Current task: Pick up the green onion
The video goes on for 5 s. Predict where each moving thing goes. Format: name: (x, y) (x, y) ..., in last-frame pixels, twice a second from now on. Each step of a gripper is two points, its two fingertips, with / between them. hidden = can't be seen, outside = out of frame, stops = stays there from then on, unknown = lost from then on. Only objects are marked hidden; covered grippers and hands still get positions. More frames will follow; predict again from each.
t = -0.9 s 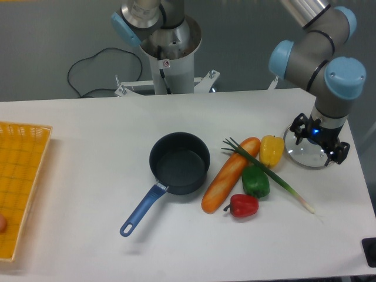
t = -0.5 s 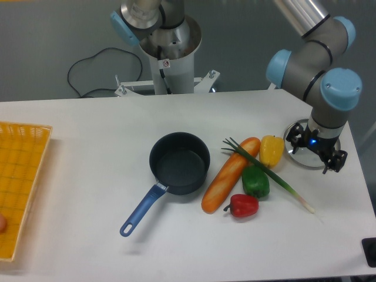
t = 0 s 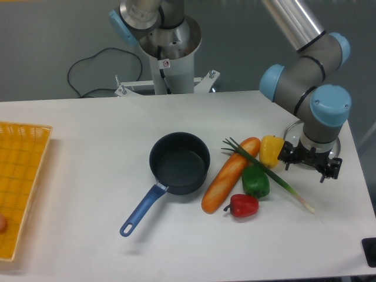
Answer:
green onion: (268, 172) (268, 172) (268, 172) (268, 172) (268, 172) (268, 172) (268, 172) (274, 168) (279, 165) (277, 163) (265, 163)
gripper: (320, 179)/(287, 169) (320, 182)/(287, 178) (322, 185)/(291, 189) (322, 188)/(293, 196) (317, 193)/(289, 201) (312, 196)/(291, 202) (311, 196)/(292, 201) (306, 198)/(296, 201) (303, 199)/(300, 200) (302, 199)/(299, 200) (289, 199)/(286, 199)

